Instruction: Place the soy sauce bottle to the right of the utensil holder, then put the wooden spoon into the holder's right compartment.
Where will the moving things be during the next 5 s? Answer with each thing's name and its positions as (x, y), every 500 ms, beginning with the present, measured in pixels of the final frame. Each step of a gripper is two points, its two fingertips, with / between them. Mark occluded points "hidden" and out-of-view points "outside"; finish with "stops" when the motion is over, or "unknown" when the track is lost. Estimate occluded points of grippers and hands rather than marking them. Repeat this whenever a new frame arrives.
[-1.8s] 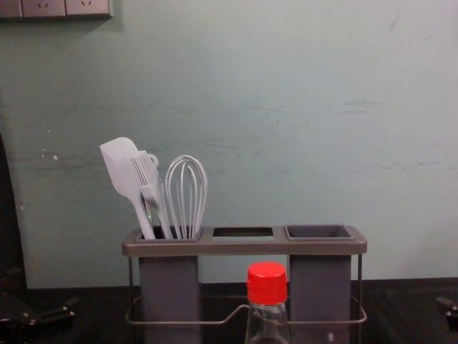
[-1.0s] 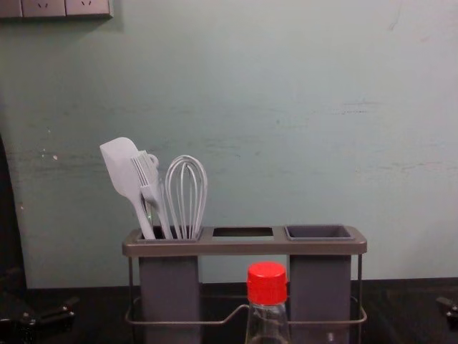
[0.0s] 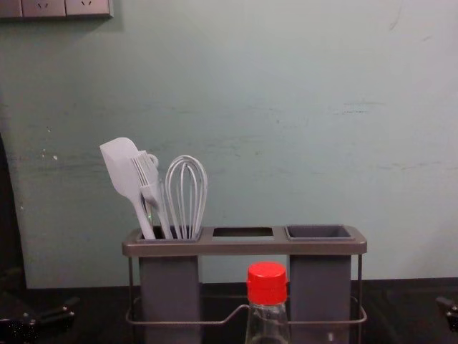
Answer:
robot's right gripper: (443, 306)/outside (446, 297)/outside outside (457, 250)/outside (398, 309)/(429, 270) outside/(367, 297) (281, 340)/(313, 291) (251, 322)/(287, 279) (236, 317)/(274, 274) (239, 312)/(273, 275) (250, 301)/(266, 283)

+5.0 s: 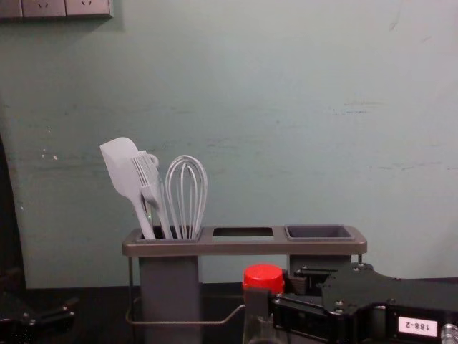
soy sauce bottle with red cap: (264, 317) (267, 312) (299, 297) (401, 288) (452, 293) (441, 291) (425, 286) (415, 285) (414, 290) (415, 294) (415, 294)
robot's right gripper: (250, 301)/(266, 283) (251, 300)/(265, 284) (280, 255)/(293, 242) (400, 236)/(411, 224) outside (442, 228)/(455, 221) (412, 222)/(425, 216) (406, 224)/(419, 217) (406, 230)/(419, 223) (406, 236)/(420, 229) (399, 238)/(424, 225)

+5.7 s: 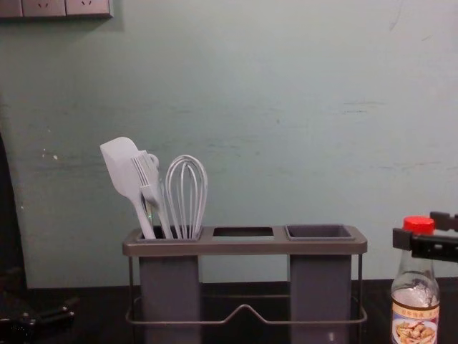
robot's right gripper: (396, 239)/(431, 221) (411, 195)/(448, 176) (389, 223)/(426, 196) outside/(405, 330) outside outside outside outside outside outside outside

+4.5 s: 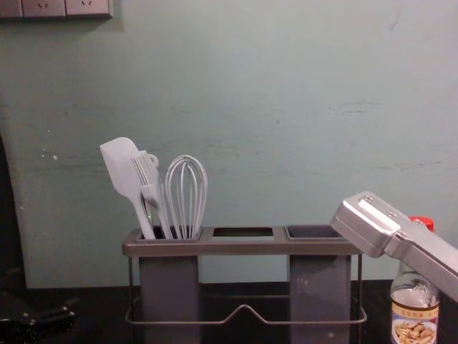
wooden spoon: hidden hidden hidden hidden hidden (362, 309) (381, 240) (375, 171) (341, 128) (318, 129) (299, 138)
robot's right gripper: outside outside outside outside outside (300, 298)/(337, 266) (298, 198)/(339, 173) (296, 103)/(342, 89) (286, 63)/(335, 54) (267, 66)/(312, 56) (248, 84)/(290, 73)

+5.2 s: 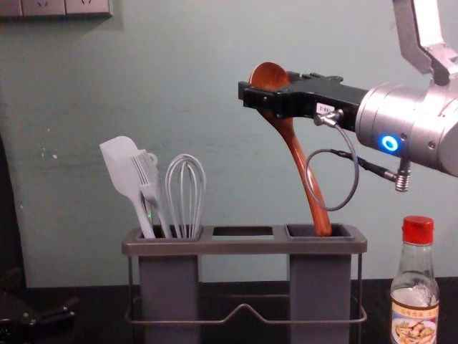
wooden spoon: (293, 143) (295, 156) (302, 165) (308, 177) (312, 204) (314, 225) (312, 231) (303, 233) (298, 234) stops
robot's right gripper: (243, 90)/(285, 78) (244, 102)/(286, 91) (255, 102)/(298, 93) (279, 126)/(321, 115) (285, 158)/(326, 147) (283, 175)/(324, 162) (283, 178)/(324, 166) (280, 179)/(328, 163) (283, 173)/(332, 157) (303, 161)/(357, 144) (339, 209)/(396, 184)

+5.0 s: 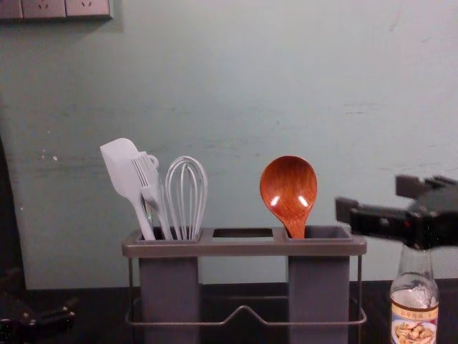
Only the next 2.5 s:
robot's right gripper: (339, 209)/(396, 184) (368, 283)/(427, 249) (391, 330)/(455, 295) outside outside/(457, 318) outside/(457, 317)

